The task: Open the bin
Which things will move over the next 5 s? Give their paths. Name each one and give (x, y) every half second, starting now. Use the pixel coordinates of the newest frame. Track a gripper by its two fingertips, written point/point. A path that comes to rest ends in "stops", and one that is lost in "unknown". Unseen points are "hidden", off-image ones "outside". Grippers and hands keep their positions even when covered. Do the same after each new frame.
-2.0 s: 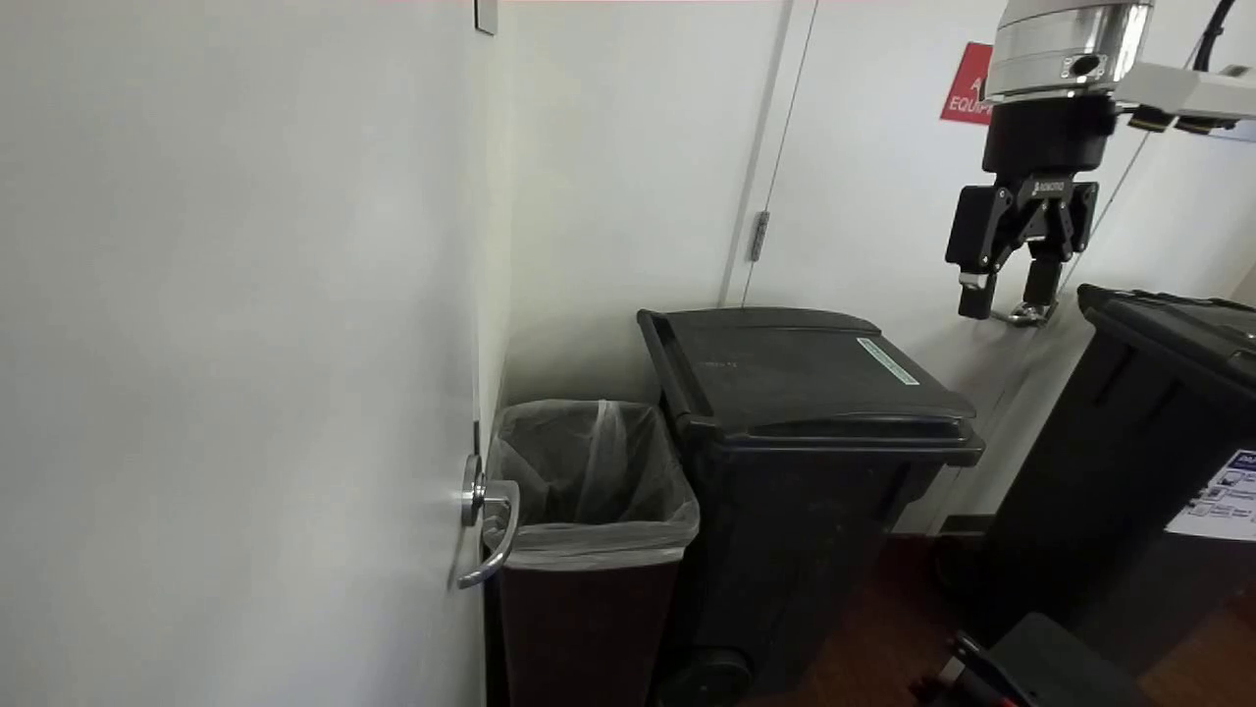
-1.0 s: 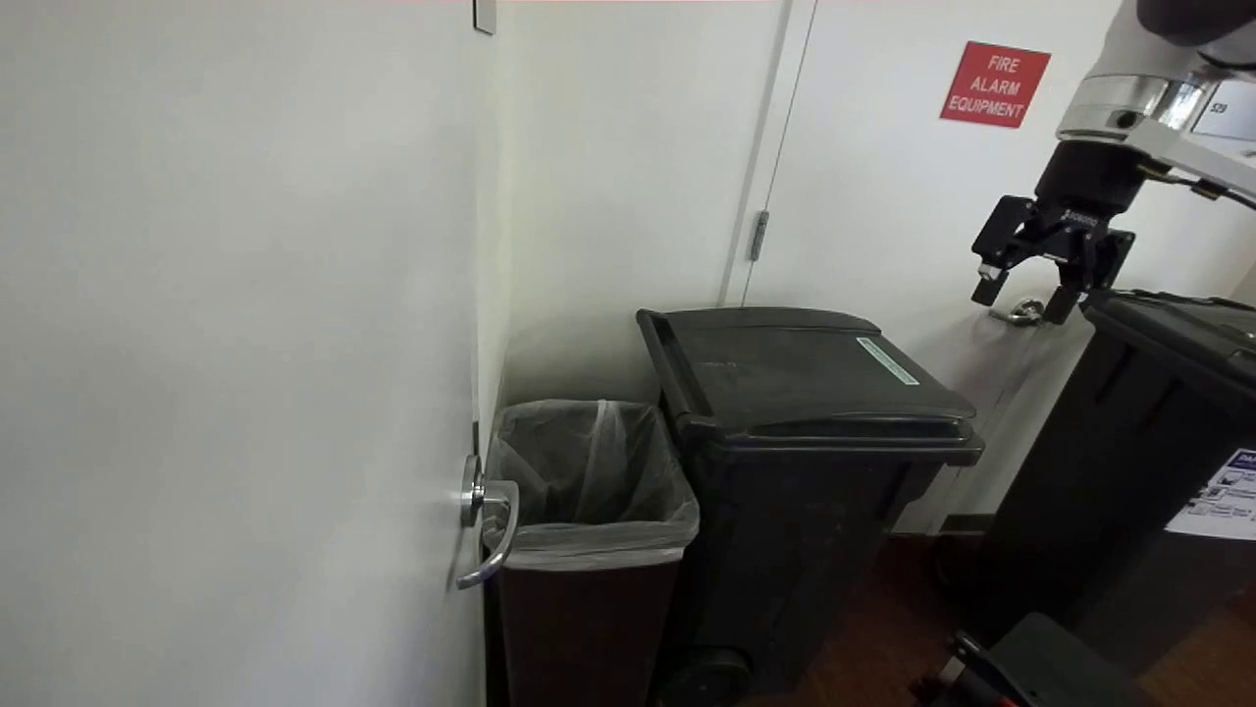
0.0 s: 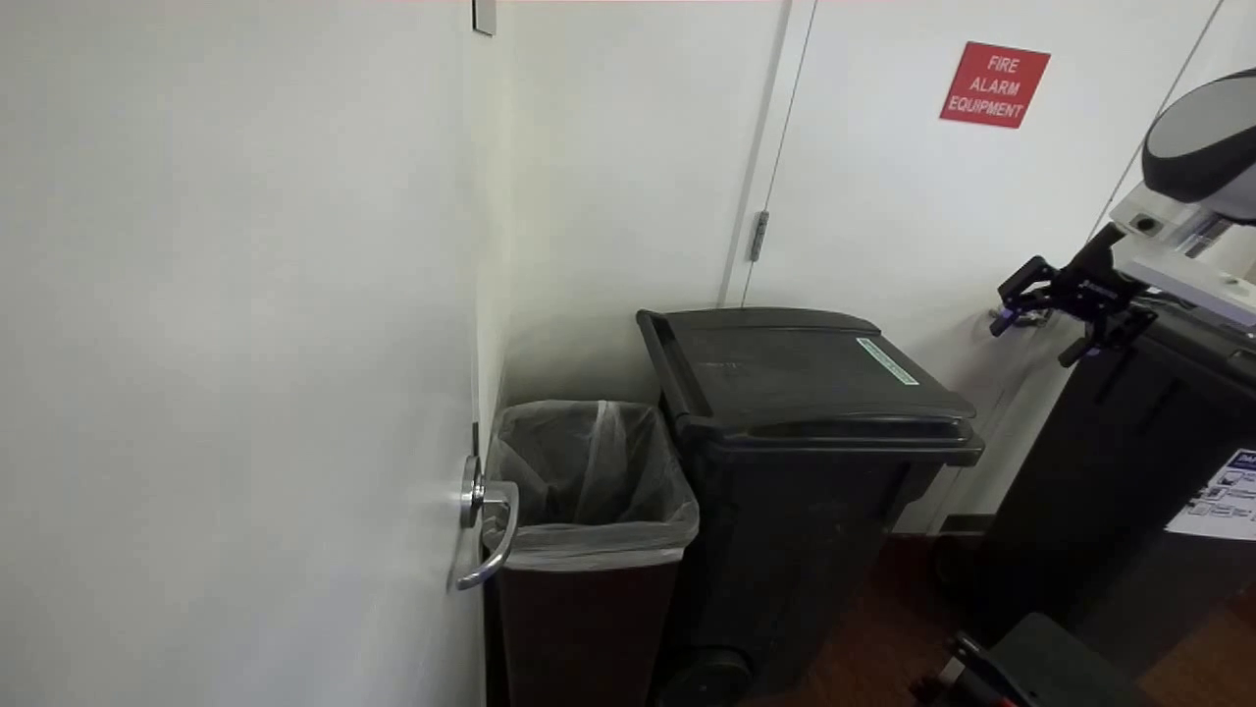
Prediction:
gripper: (1060, 359)/(997, 332) (1059, 348)/(1006, 308) (1065, 382)/(1031, 331) (1049, 419)/(1019, 367) (1047, 429)/(1015, 378) (1037, 412)/(1016, 360) (1016, 451)/(1001, 400) (1007, 461)/(991, 411) (977, 449)/(966, 400) (955, 431)/(949, 384) (920, 420)/(918, 374)

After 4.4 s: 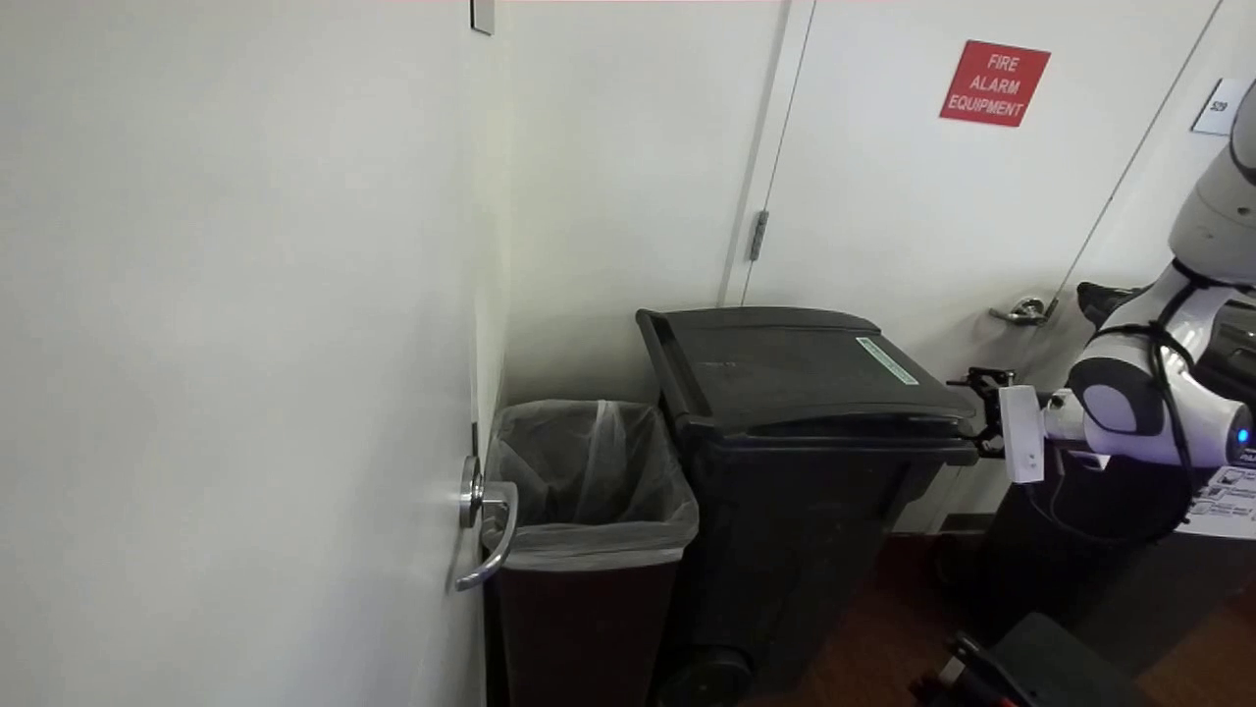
gripper: (961, 436)/(954, 388) (925, 419)/(923, 373) (919, 420)/(917, 374) (932, 434)/(926, 388) (962, 457)/(950, 409) (966, 442)/(957, 393) (941, 423)/(936, 375) (935, 418)/(932, 371) (930, 421)/(927, 384) (929, 411)/(928, 398) (931, 409)/(930, 395)

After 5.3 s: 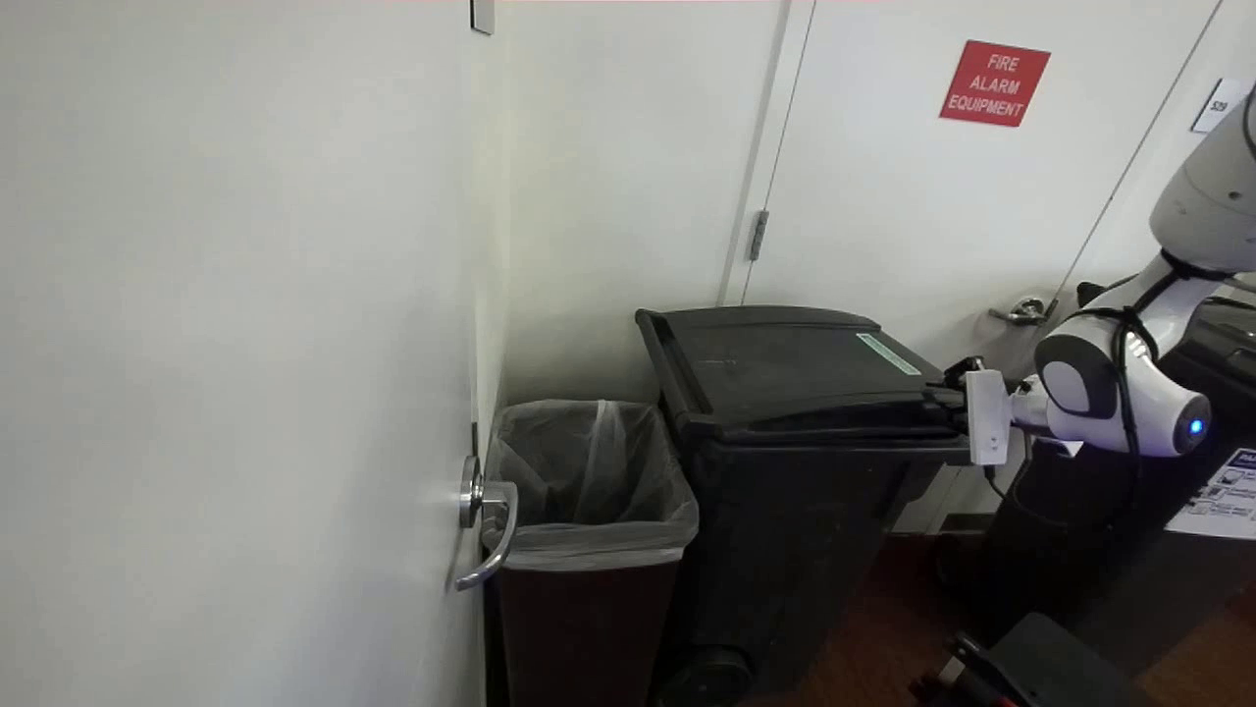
black wheelie bin lid: (803, 365) (806, 356) (807, 350) (808, 345) (807, 347) (805, 354) (806, 353) (811, 334) (813, 320) (813, 311) (812, 306)
gripper: (934, 400)/(933, 387) (935, 375)/(933, 361) (936, 366)/(934, 353) (937, 354)/(935, 341) (939, 367)/(935, 355) (932, 375)/(930, 362) (933, 370)/(932, 358) (937, 337)/(937, 325) (932, 289)/(932, 278) (930, 286)/(930, 273) (943, 277)/(941, 264)

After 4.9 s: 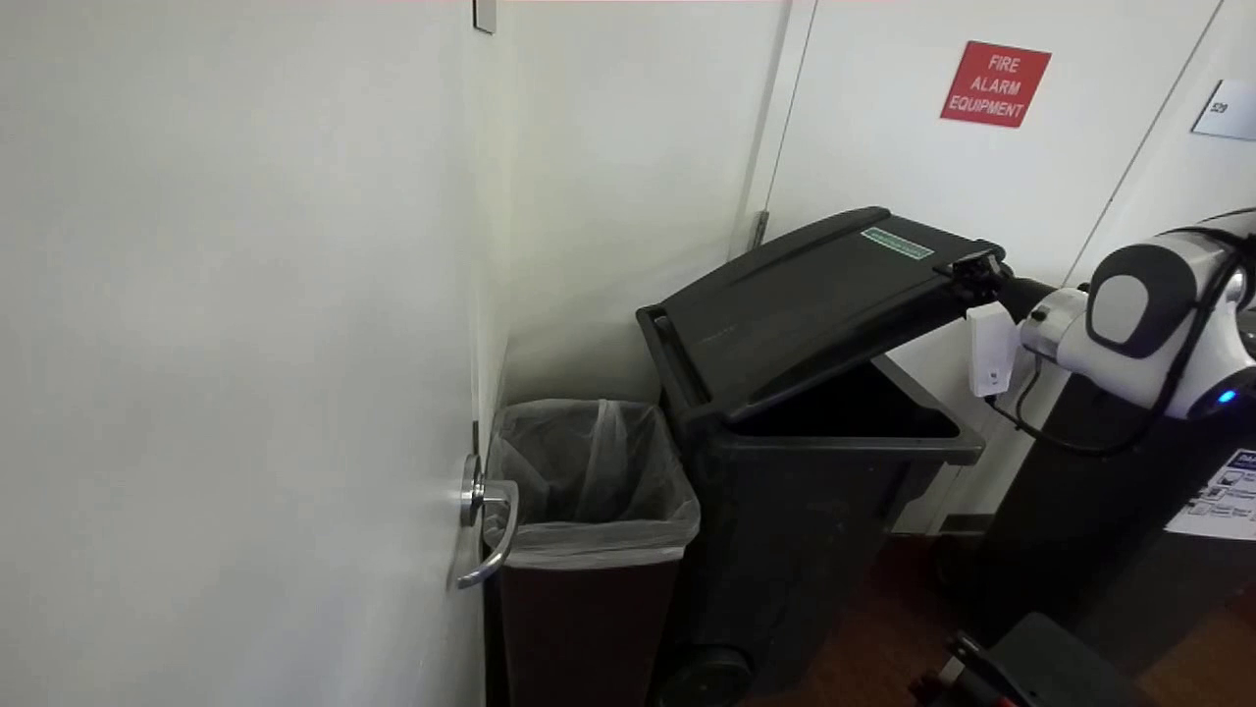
black wheelie bin lid: (813, 308) (810, 298) (809, 289) (809, 283) (797, 255) (779, 235) (773, 230) (766, 225) (737, 212) (709, 200) (682, 199)
gripper: (939, 283)/(938, 270) (944, 256)/(942, 242) (940, 244)/(936, 224) (935, 234)/(934, 231) (904, 188)/(902, 185) (864, 154)/(862, 151) (860, 151)/(858, 149) (843, 142)/(840, 140) (788, 122)/(786, 121) (737, 116)/(734, 115) (685, 115)/(681, 115)

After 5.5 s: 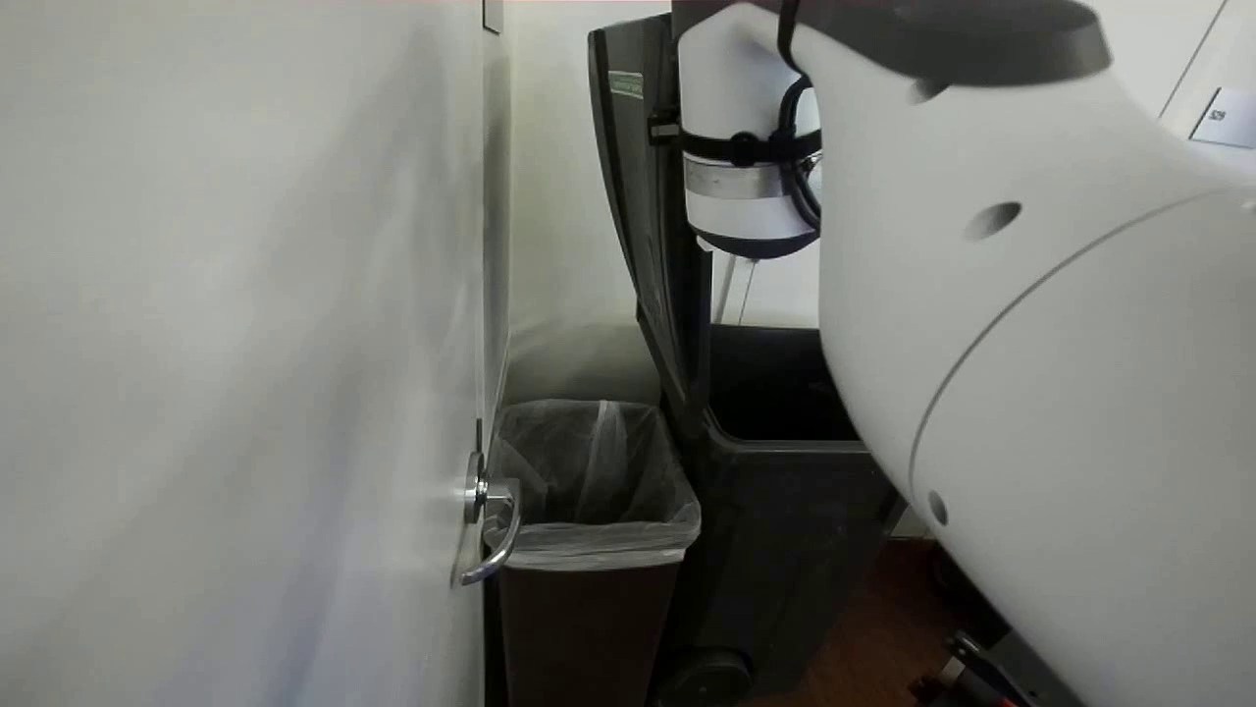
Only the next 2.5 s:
black wheelie bin lid: (653, 198) (627, 208) (610, 217) (595, 229) stops
gripper: (665, 116)/(661, 117) (646, 119)/(642, 120) (571, 144)/(567, 146) (555, 150)/(523, 177) (603, 148)/(549, 209) (682, 150)/(631, 196)

